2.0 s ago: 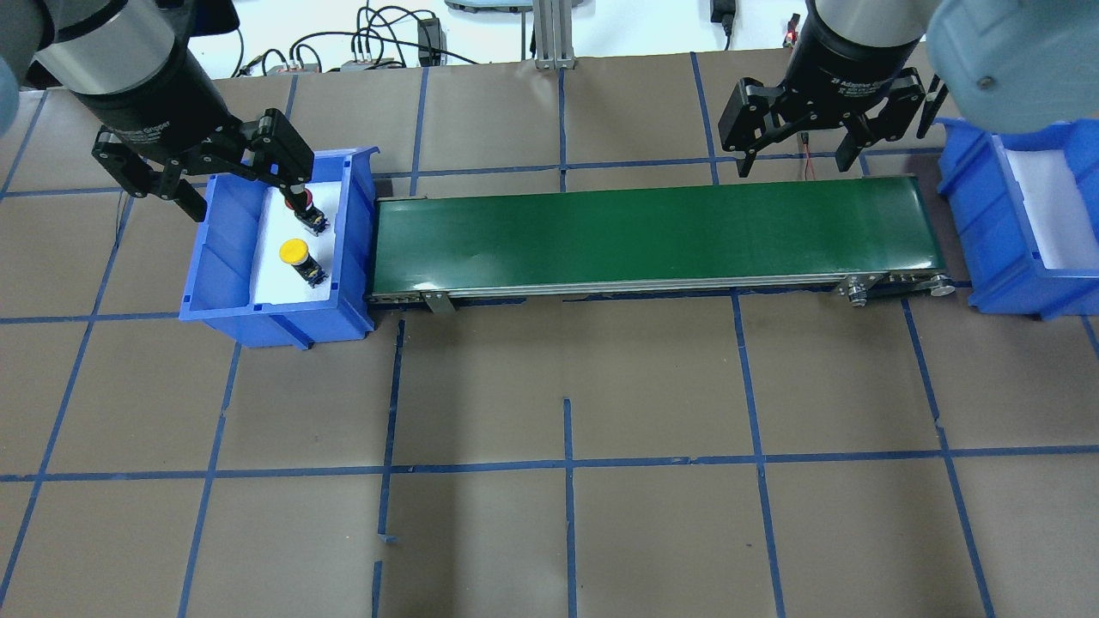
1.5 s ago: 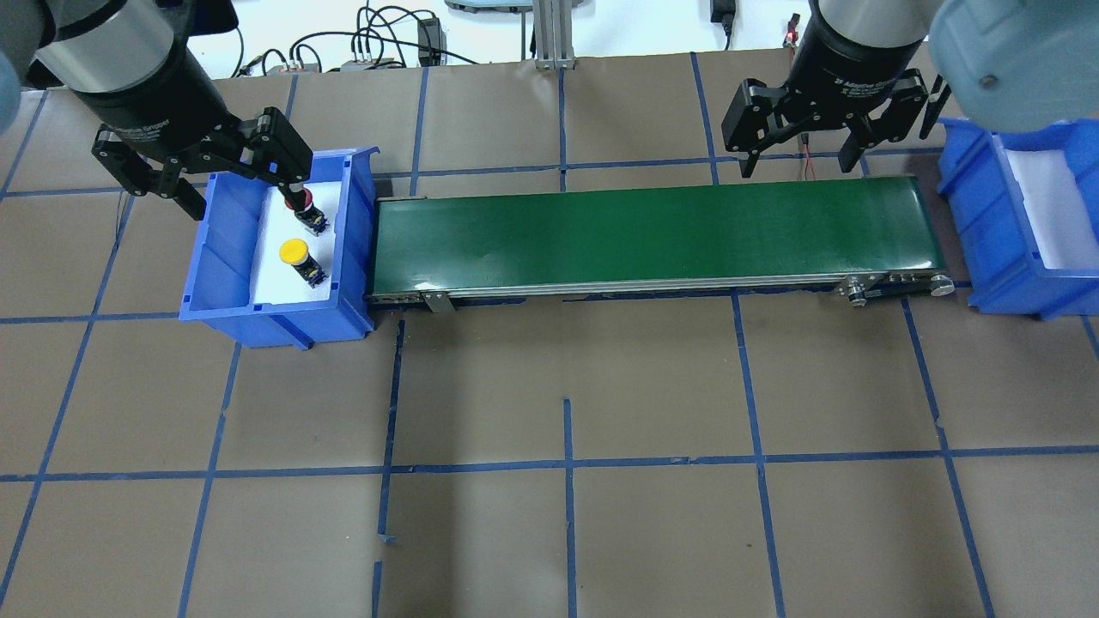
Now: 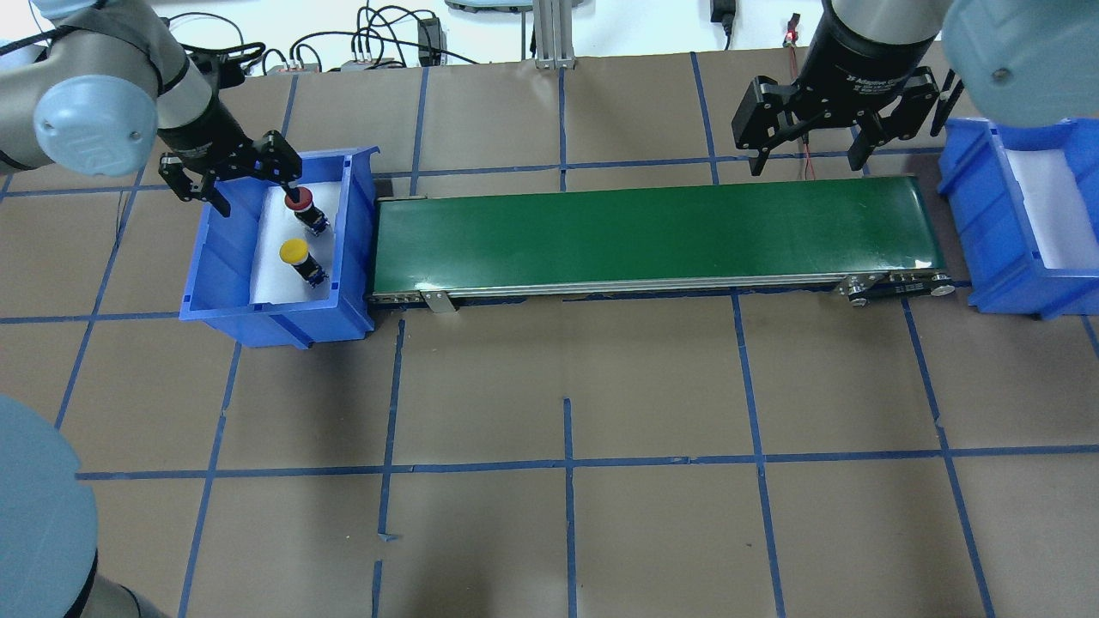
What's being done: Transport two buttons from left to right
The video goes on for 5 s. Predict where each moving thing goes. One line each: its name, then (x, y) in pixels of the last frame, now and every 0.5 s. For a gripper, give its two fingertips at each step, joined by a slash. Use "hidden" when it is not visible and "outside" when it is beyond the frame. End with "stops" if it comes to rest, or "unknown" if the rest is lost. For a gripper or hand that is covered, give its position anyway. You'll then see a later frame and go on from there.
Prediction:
yellow push button: (300, 261) (300, 261) (300, 261) (300, 261) (300, 261) (292, 254) (273, 237) (272, 216) (333, 195) (407, 202) (424, 214)
robot's left gripper: (227, 208)/(291, 195) (245, 233)/(306, 213) (253, 259)/(312, 237) (269, 265)/(325, 241) (284, 266)/(316, 251) (286, 260)/(307, 250) (267, 242)/(289, 233) (258, 219)/(282, 212) (329, 191)/(354, 191) (403, 196)/(425, 201) (417, 208)/(438, 213)

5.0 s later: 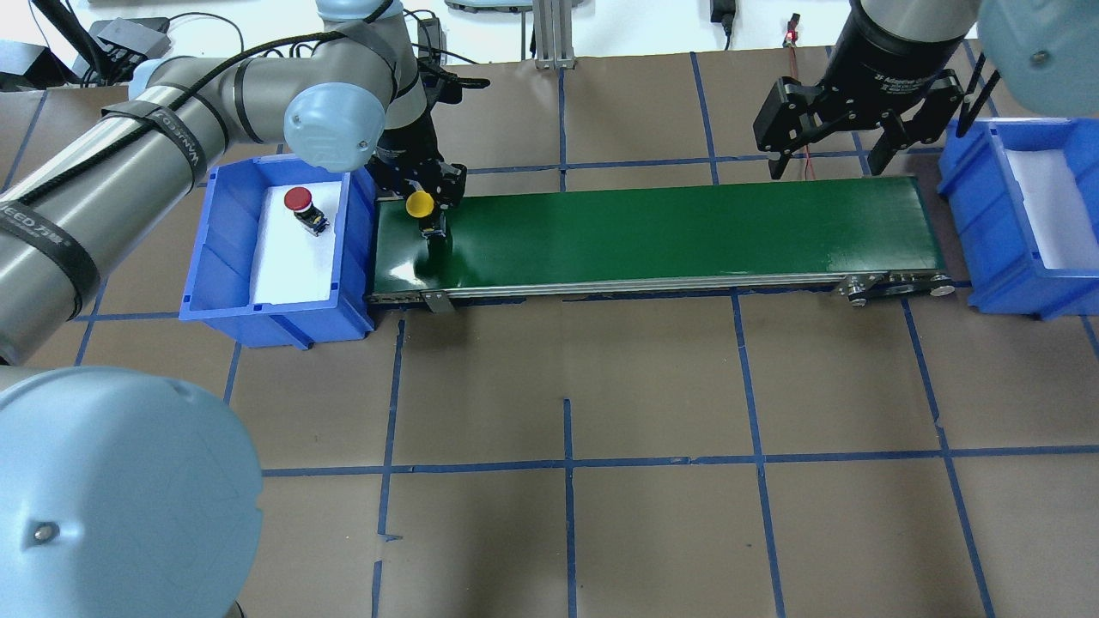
yellow push button: (426, 215) (434, 210) (446, 211) (457, 211) (467, 210) (477, 210) (484, 209) (497, 209) (507, 208) (516, 208) (525, 208)
robot's left gripper: (418, 208)/(438, 213) (416, 202)/(458, 208) (390, 175)/(451, 183) (272, 143)/(340, 146) (215, 159)/(279, 154) (243, 178)/(303, 159) (257, 194)/(312, 168) (269, 218)/(319, 190) (282, 227)/(320, 205) (294, 225)/(315, 212) (285, 213)/(305, 202)
robot's right gripper: (776, 173)/(868, 169) (779, 176)/(871, 171) (779, 176)/(871, 171) (782, 175)/(874, 170) (792, 176)/(883, 166) (802, 192)/(883, 164) (821, 198)/(889, 154) (809, 201)/(854, 144) (826, 200)/(858, 139) (858, 195)/(865, 127) (875, 190)/(876, 122)

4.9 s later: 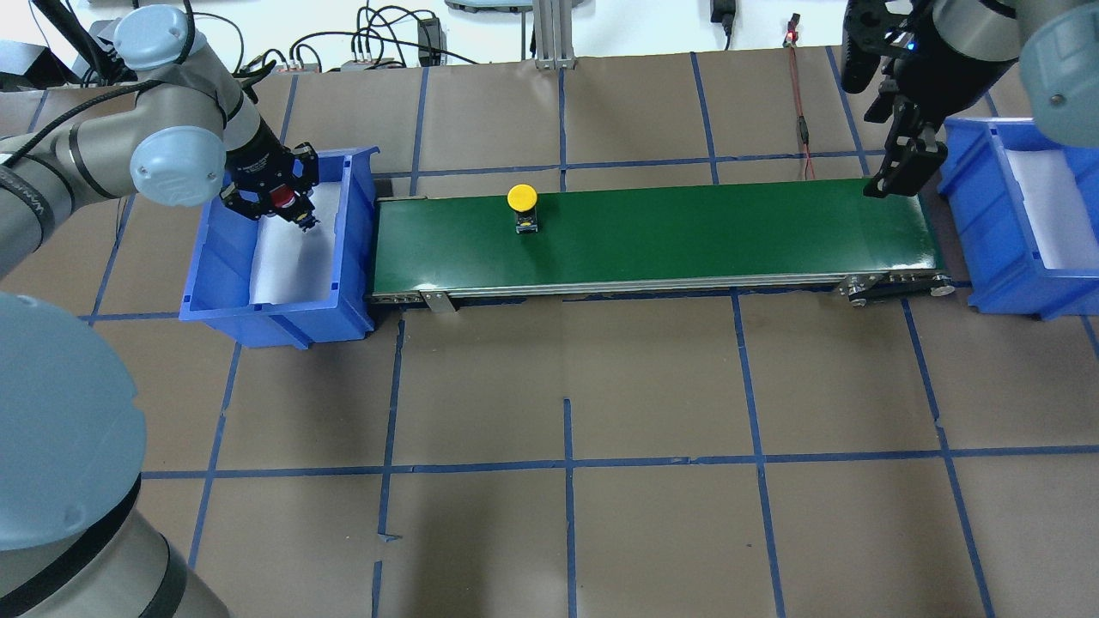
yellow push button: (524, 208) (532, 207) (546, 206) (558, 206) (568, 206) (578, 206) (589, 205) (599, 204) (607, 204) (617, 204) (629, 204)
red push button: (292, 206) (282, 198) (272, 185) (392, 182) (433, 203) (437, 208) (446, 211) (455, 213) (461, 213) (471, 213) (483, 213)
robot's left gripper: (287, 215)/(307, 204) (269, 208)/(291, 198) (273, 189)/(299, 183) (381, 188)/(407, 187) (428, 207)/(451, 208) (428, 213)/(451, 214) (414, 212)/(467, 214) (396, 186)/(461, 186) (284, 154)/(363, 150) (222, 173)/(312, 162) (239, 189)/(329, 179)
robot's right gripper: (872, 192)/(873, 123) (881, 189)/(879, 122) (866, 200)/(852, 140) (847, 213)/(829, 158) (841, 231)/(823, 178) stops

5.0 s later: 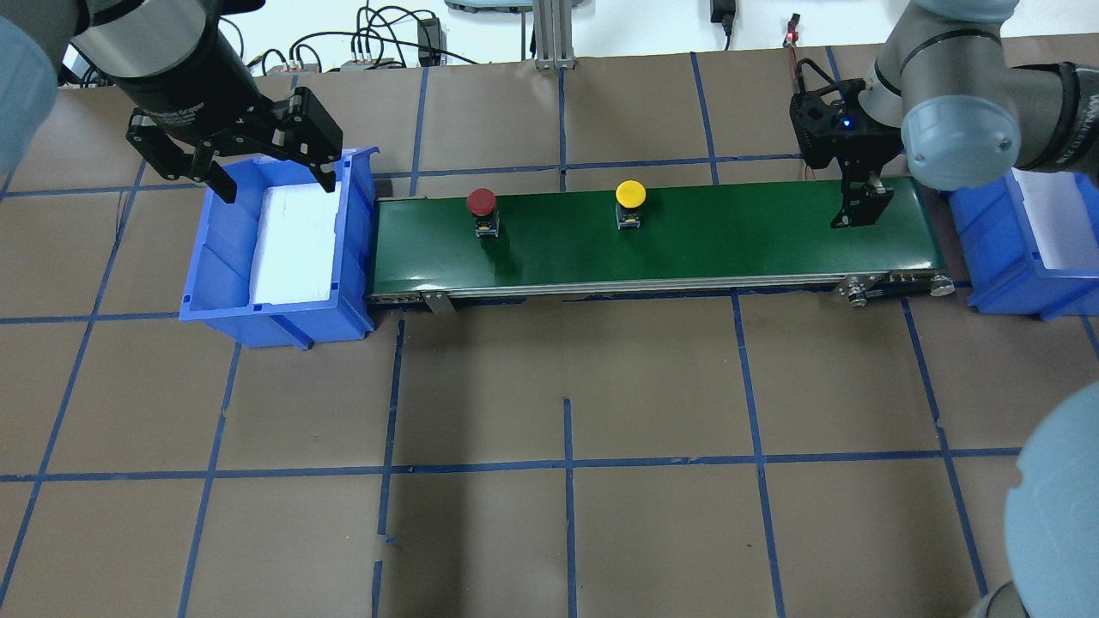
yellow push button: (630, 204) (640, 203) (650, 203) (656, 203) (667, 203) (678, 203) (688, 201) (696, 201) (705, 201) (717, 200) (725, 199)
red push button: (484, 213) (494, 211) (504, 211) (510, 211) (521, 211) (532, 211) (542, 209) (549, 209) (558, 209) (569, 209) (577, 209)
robot's left gripper: (239, 193)/(329, 182) (237, 208)/(326, 199) (224, 206)/(314, 199) (224, 198)/(314, 191) (224, 196)/(314, 190) (223, 195)/(313, 188) (223, 189)/(313, 183) (229, 195)/(319, 189) stops

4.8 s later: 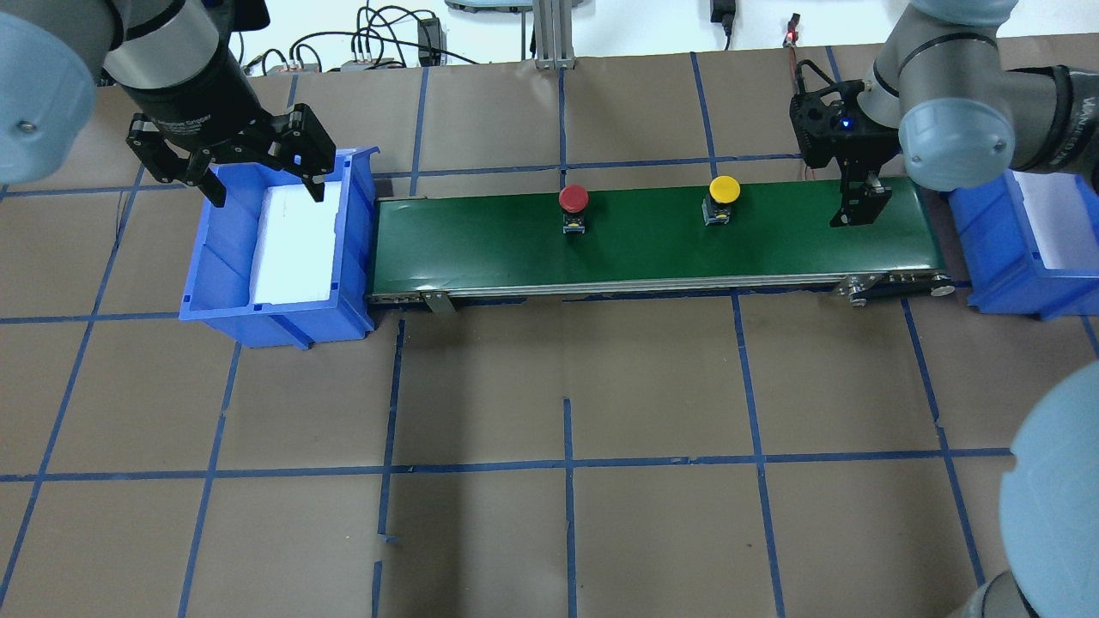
yellow push button: (721, 199) (729, 199) (737, 199) (745, 199) (756, 198) (767, 197) (776, 197) (785, 197) (794, 196) (801, 196) (810, 195)
red push button: (574, 209) (582, 209) (590, 208) (598, 208) (608, 208) (619, 208) (628, 206) (637, 206) (646, 206) (653, 206) (664, 205)

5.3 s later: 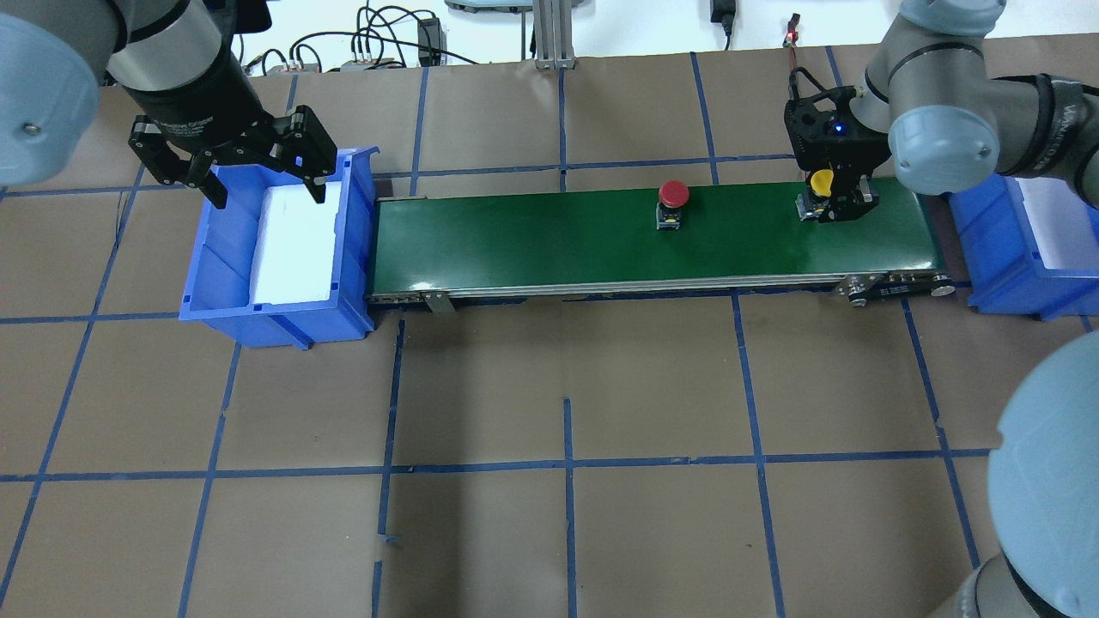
yellow push button: (816, 194) (827, 186) (864, 168) (1058, 144) (1065, 169) (1072, 194) (1078, 218) stops
red push button: (671, 204) (681, 204) (686, 204) (699, 203) (707, 202) (716, 201) (725, 201) (736, 200) (748, 200) (759, 199) (768, 199)
robot's right gripper: (827, 222)/(814, 181) (831, 206)/(824, 183) (907, 169)/(899, 143) (1071, 165)/(1062, 137) outside/(1097, 182) (1092, 235)/(1081, 211) outside/(1089, 187) outside (1032, 131)/(995, 67) (913, 180)/(890, 120) (882, 221)/(866, 167)

